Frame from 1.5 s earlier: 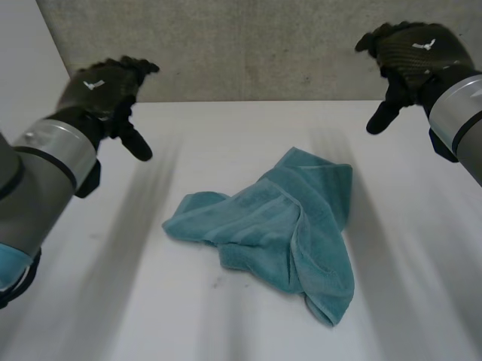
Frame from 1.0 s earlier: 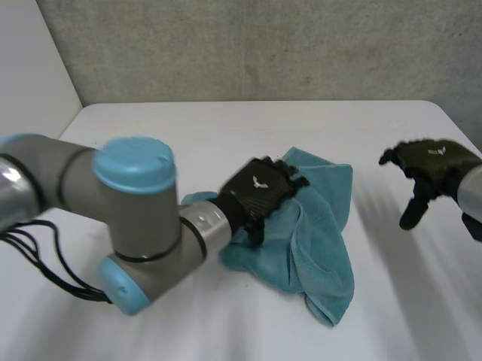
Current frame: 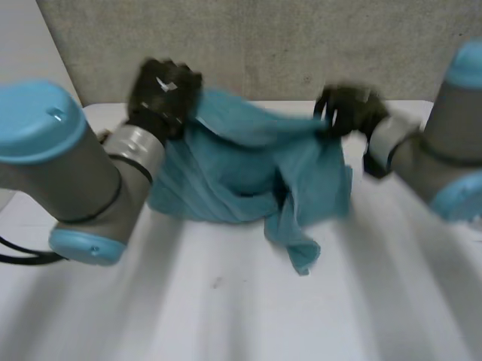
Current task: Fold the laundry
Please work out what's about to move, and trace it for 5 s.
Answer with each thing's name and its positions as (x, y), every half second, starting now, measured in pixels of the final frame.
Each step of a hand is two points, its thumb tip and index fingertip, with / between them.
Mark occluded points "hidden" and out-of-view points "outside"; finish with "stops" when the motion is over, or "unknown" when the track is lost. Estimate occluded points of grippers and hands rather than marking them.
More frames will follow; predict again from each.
teal towel: (255, 167) (253, 183) (252, 199) (252, 208) (252, 208) (246, 204) (228, 199) (215, 198) (215, 196) (223, 196) (245, 200)
left hand: (183, 132)/(199, 102) (179, 162)/(200, 119) (174, 191)/(201, 137) (179, 213)/(206, 161) (195, 223)/(217, 193) (185, 200)/(199, 182) (145, 164)/(156, 148) (118, 163)/(129, 146) (113, 161)/(123, 144) (104, 165)/(114, 149) (90, 180)/(101, 164)
right hand: (322, 136)/(317, 117) (344, 174)/(334, 144) (365, 212)/(351, 171) (377, 236)/(360, 188) (374, 240)/(357, 192) (380, 243)/(365, 195) (374, 248)/(361, 203) (352, 237)/(343, 203) (358, 205)/(353, 184) (372, 182)/(367, 169) (400, 174)/(387, 161)

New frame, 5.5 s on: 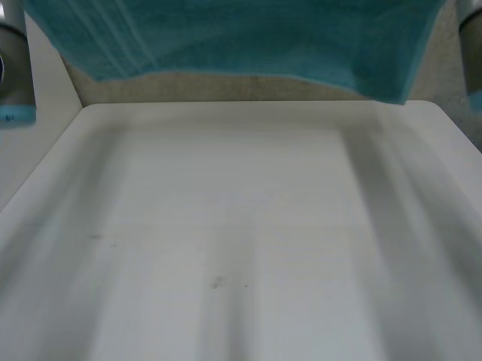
teal towel: (237, 26) (235, 166) (237, 162) (241, 168) (252, 181) (250, 154) (217, 36) (244, 175) (255, 214) (258, 206) (260, 198)
left hand: outside (83, 174)/(90, 154) (72, 174)/(78, 154) (73, 170)/(80, 151) (77, 160)/(87, 143) (80, 153)/(92, 137) outside (86, 193)/(94, 173) (56, 238)/(73, 216) (78, 208)/(95, 168) (100, 178)/(116, 119)
right hand: outside (359, 199)/(350, 183) (361, 211)/(359, 181) (374, 200)/(374, 182) (403, 169)/(395, 152) (427, 144)/(411, 128) outside (398, 203)/(387, 187) (458, 247)/(439, 228) (444, 221)/(427, 187) (431, 195)/(415, 145)

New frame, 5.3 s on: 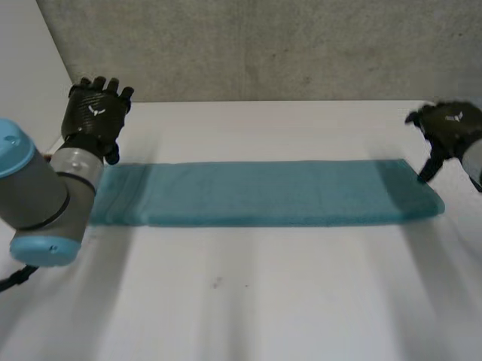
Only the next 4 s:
teal towel: (262, 193) (261, 193) (263, 194) (267, 197) (272, 200) (275, 202) (269, 200) (247, 205) (244, 206)
left hand: (113, 160)/(130, 90) (116, 177)/(129, 104) (120, 185)/(131, 110) (128, 180)/(140, 105) (136, 175)/(149, 99) (171, 188)/(189, 116) (176, 194)/(198, 121) (164, 177)/(180, 101) (205, 226)/(214, 161)
right hand: (423, 179)/(408, 120) (427, 199)/(418, 168) (408, 206)/(399, 185) (354, 194)/(338, 156) (300, 182)/(277, 127) (326, 197)/(309, 157) (327, 177)/(317, 158) (259, 185)/(236, 131) (272, 215)/(260, 162)

